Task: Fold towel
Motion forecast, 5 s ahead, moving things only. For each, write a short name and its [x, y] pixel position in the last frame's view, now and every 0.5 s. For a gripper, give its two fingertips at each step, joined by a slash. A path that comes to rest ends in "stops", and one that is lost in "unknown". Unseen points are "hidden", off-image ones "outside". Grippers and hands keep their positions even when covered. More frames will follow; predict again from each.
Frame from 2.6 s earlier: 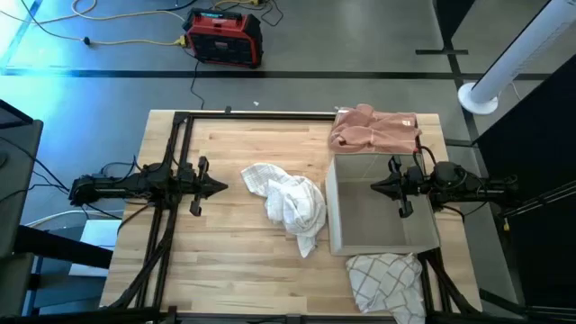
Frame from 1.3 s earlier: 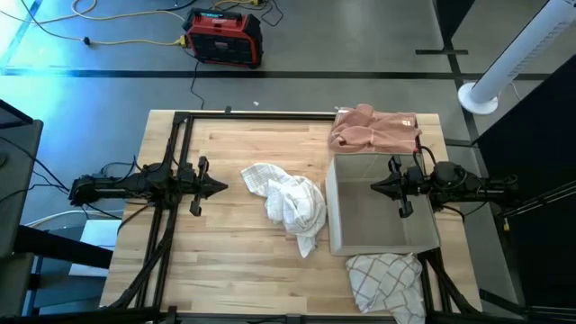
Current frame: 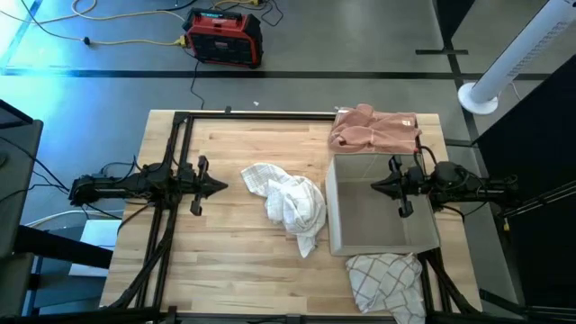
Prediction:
white checked towel: [290, 202] [290, 202] [290, 202] [290, 202] [290, 202] [290, 202] [290, 202] [290, 202] [279, 191] [268, 180] [254, 182]
grey fabric storage bin: [382, 204] [383, 204] [385, 204] [385, 204] [384, 204] [383, 204] [383, 204] [383, 206] [345, 170] [307, 133] [293, 127]
left gripper: [228, 185]/[228, 187] [229, 166]/[229, 168] [229, 147]/[229, 148] [235, 155]/[235, 157] [240, 163]/[240, 165] [246, 171]/[246, 174] [249, 172]/[248, 175] [237, 175]/[236, 177] [221, 170]/[221, 173] [206, 166]/[205, 168] [208, 167]/[207, 170]
right gripper: [371, 185]/[371, 187] [366, 161]/[366, 163] [362, 137]/[362, 140] [365, 139]/[365, 146] [368, 142]/[368, 153] [371, 144]/[371, 160] [370, 152]/[370, 157] [374, 146]/[373, 149] [353, 114]/[351, 117] [331, 82]/[329, 85] [323, 87]/[321, 89]

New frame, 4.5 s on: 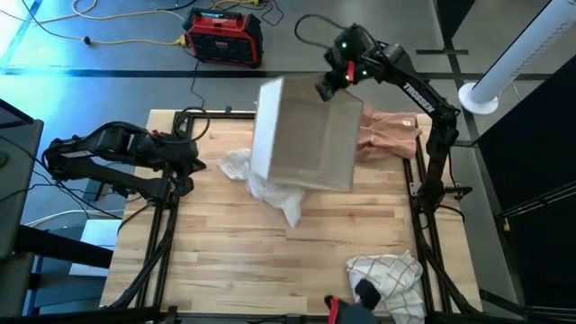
white checked towel: [268, 180] [254, 182] [240, 184] [222, 190] [214, 194] stops
grey fabric storage bin: [307, 133] [293, 127] [280, 121] [268, 121] [272, 116] [280, 111] stops
left gripper: [206, 166]/[205, 168] [208, 167]/[207, 170] [210, 169]/[209, 172] [210, 170]/[209, 173] [210, 170]/[209, 173] [210, 170]/[209, 173] [210, 171]/[209, 174] [210, 173]/[209, 175] [211, 175]/[210, 177] [214, 197]/[213, 199] [218, 220]/[216, 222]
right gripper: [331, 82]/[329, 85] [323, 87]/[321, 89] [315, 92]/[312, 94] [307, 102]/[304, 104] [311, 105]/[308, 107] [320, 104]/[314, 107] [324, 106]/[313, 110] [322, 111]/[311, 116] [321, 116]/[310, 122] [333, 125]/[324, 136] [345, 135]/[339, 149]

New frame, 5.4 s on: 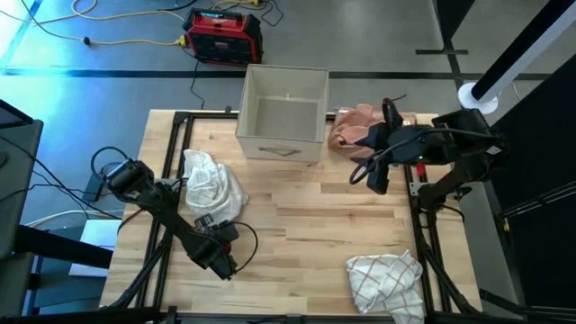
white checked towel: [213, 191] [237, 200] [260, 210] [282, 225] [284, 226] [284, 226] [284, 226] [283, 225] [284, 200] [279, 174] [277, 183]
left gripper: [220, 238]/[219, 239] [250, 208]/[249, 210] [279, 178]/[278, 180] [256, 208]/[255, 211] [236, 224]/[234, 227] [238, 225]/[236, 228] [238, 225]/[236, 228] [237, 226]/[235, 229] [217, 194]/[216, 197] [207, 142]/[207, 145] [189, 131]/[189, 134]
right gripper: [355, 142]/[350, 159] [376, 132]/[372, 149] [397, 122]/[394, 138] [391, 135]/[388, 152] [359, 186]/[356, 204] [345, 207]/[343, 224] [339, 216]/[338, 220] [343, 202]/[342, 205] [358, 143]/[357, 146] [361, 128]/[361, 132] [373, 127]/[373, 131]

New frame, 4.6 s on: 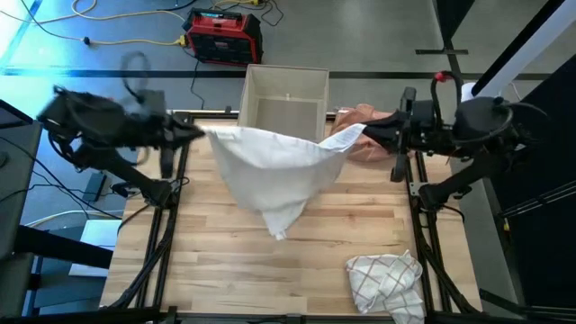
white checked towel: [278, 168] [276, 187] [274, 205] [274, 209] [277, 167] [267, 186] [262, 232] [266, 223] [268, 207] [271, 212] [277, 215]
left gripper: [205, 131]/[205, 134] [185, 130]/[185, 133] [165, 129]/[165, 133] [150, 123]/[149, 127] [154, 109]/[154, 113] [150, 152]/[149, 155] [126, 182]/[124, 185] [164, 141]/[163, 144] [190, 138]/[190, 141] [205, 145]/[205, 147] [207, 161]/[206, 163]
right gripper: [362, 125]/[362, 129] [376, 128]/[376, 132] [390, 131]/[389, 134] [401, 127]/[400, 131] [394, 119]/[393, 123] [379, 191]/[379, 195] [398, 220]/[400, 223] [368, 160]/[368, 163] [346, 145]/[346, 148] [341, 154]/[341, 157] [346, 152]/[346, 155]

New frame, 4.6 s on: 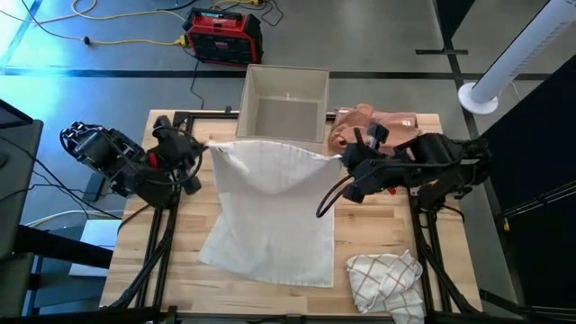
white checked towel: [272, 214] [278, 216] [285, 217] [289, 222] [285, 224] [281, 211] [278, 208] [279, 228] [280, 229] [279, 233] [275, 241]
left gripper: [208, 146]/[208, 148] [206, 164]/[206, 167] [205, 183]/[203, 186] [198, 214]/[196, 217] [198, 215]/[196, 217] [206, 153]/[205, 156] [204, 138]/[203, 141] [218, 175]/[217, 177] [215, 211]/[214, 214] [212, 235]/[210, 238] [208, 238]/[205, 242]
right gripper: [340, 157]/[340, 159] [348, 151]/[348, 154] [356, 146]/[356, 148] [359, 142]/[359, 144] [360, 134]/[360, 137] [371, 122]/[371, 125] [365, 144]/[365, 147] [350, 184]/[350, 186] [342, 226]/[342, 229] [335, 254]/[335, 257] [330, 257]/[331, 263]

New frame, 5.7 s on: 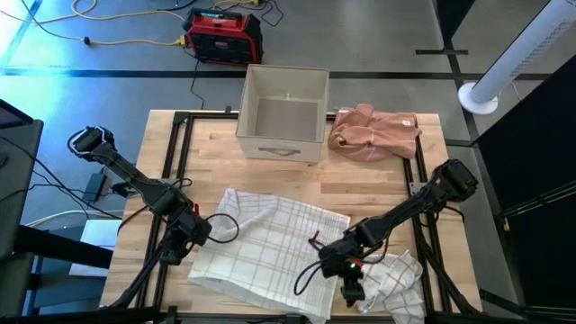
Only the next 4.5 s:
white checked towel: [270, 252] [270, 252] [270, 252] [283, 248] [288, 247] [286, 244] stops
left gripper: [203, 243]/[198, 248] [231, 208]/[224, 222] [229, 199]/[228, 202] [233, 191]/[231, 196] [243, 189]/[240, 193] [243, 190]/[242, 193] [234, 196]/[229, 202] [238, 209]/[228, 218] [227, 213]/[223, 217] [226, 223]/[223, 225]
right gripper: [324, 263]/[326, 271] [336, 216]/[338, 231] [337, 224]/[337, 227] [347, 218]/[348, 221] [351, 218]/[352, 221] [352, 220]/[352, 223] [345, 217]/[347, 225] [334, 225]/[339, 238] [341, 233]/[343, 238] [340, 237]/[342, 242]

